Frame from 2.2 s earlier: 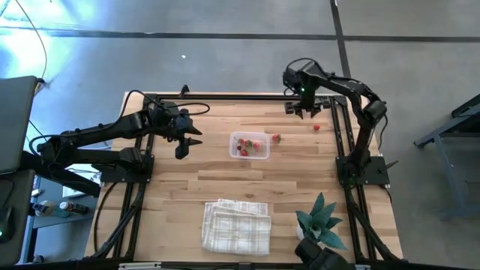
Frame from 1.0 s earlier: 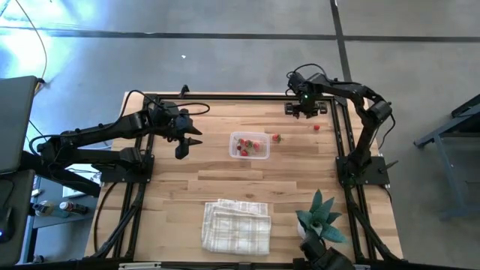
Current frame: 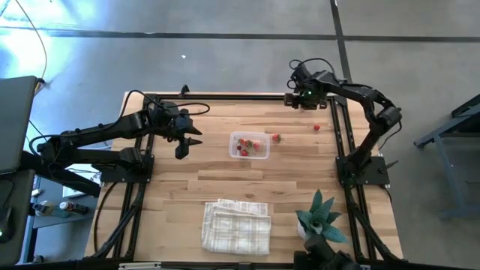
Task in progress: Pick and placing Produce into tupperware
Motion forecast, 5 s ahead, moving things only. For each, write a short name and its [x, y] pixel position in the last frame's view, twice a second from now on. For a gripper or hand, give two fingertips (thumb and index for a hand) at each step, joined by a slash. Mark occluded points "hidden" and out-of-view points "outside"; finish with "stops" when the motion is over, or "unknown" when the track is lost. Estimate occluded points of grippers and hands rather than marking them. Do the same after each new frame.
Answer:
green plant in white pot: [319, 219] [321, 217] [329, 211] [331, 211] [331, 211] [331, 211] [331, 210] [333, 208] stops
human hand: outside outside [313, 264]/[321, 259] outside outside [304, 265]/[312, 259] [306, 263]/[313, 258] [307, 259]/[315, 254] stops

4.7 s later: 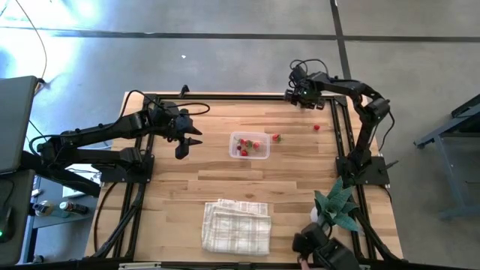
robot's right gripper: [295, 105]/[303, 107] [298, 105]/[305, 107] [298, 105]/[305, 108] [299, 106]/[306, 109] [298, 108]/[306, 110] [298, 109]/[305, 111] [299, 111]/[304, 112] [299, 111]/[304, 112] [299, 108]/[303, 110] [294, 101]/[299, 103] [282, 92]/[286, 93]

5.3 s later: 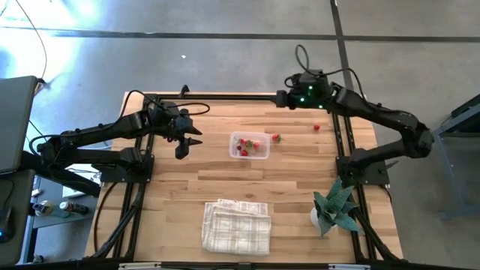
robot's right gripper: [269, 99]/[272, 99] [264, 121]/[268, 118] [258, 148]/[262, 144] [257, 152]/[261, 149] [261, 146]/[264, 143] [261, 146]/[264, 142] [264, 146]/[266, 141] [264, 147]/[266, 141] [263, 146]/[266, 140] [263, 140]/[266, 133] [267, 133]/[271, 126]

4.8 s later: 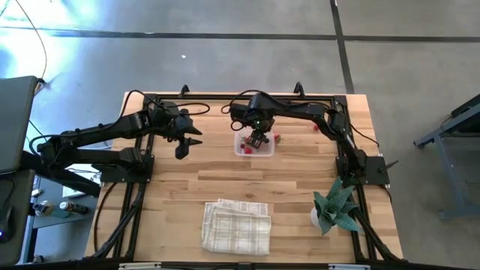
robot's right gripper: [263, 136]/[267, 130] [274, 124]/[278, 118] [282, 131]/[285, 126] [277, 134]/[280, 128] [278, 136]/[281, 130] [279, 136]/[281, 130] [279, 136]/[281, 130] [280, 142]/[281, 136] [276, 141]/[278, 135] stops

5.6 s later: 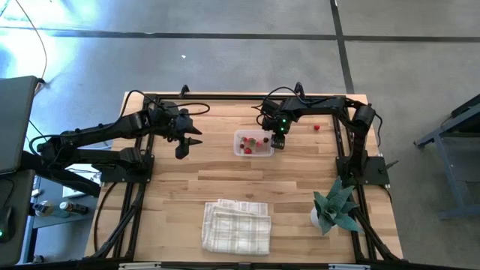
strawberry with green leaves: hidden hidden hidden hidden [275, 127] [264, 137] [260, 145] [258, 147] stops
robot's right gripper: [274, 142]/[275, 137] [274, 142]/[275, 137] [281, 140]/[282, 135] [285, 132]/[286, 127] [275, 133]/[276, 127] [265, 143]/[266, 137] [260, 153]/[260, 147] [260, 154]/[260, 148] [258, 153]/[257, 147] stops

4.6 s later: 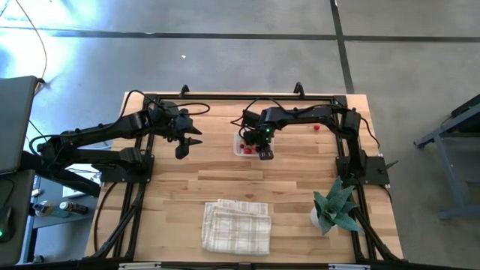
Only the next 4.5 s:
robot's right gripper: [257, 153]/[256, 147] [257, 153]/[256, 147] [257, 153]/[255, 147] [257, 153]/[255, 146] [259, 154]/[258, 147] [256, 147]/[254, 140] [273, 139]/[274, 132] [287, 129]/[292, 123] [299, 121]/[306, 117] [305, 115]/[313, 112]

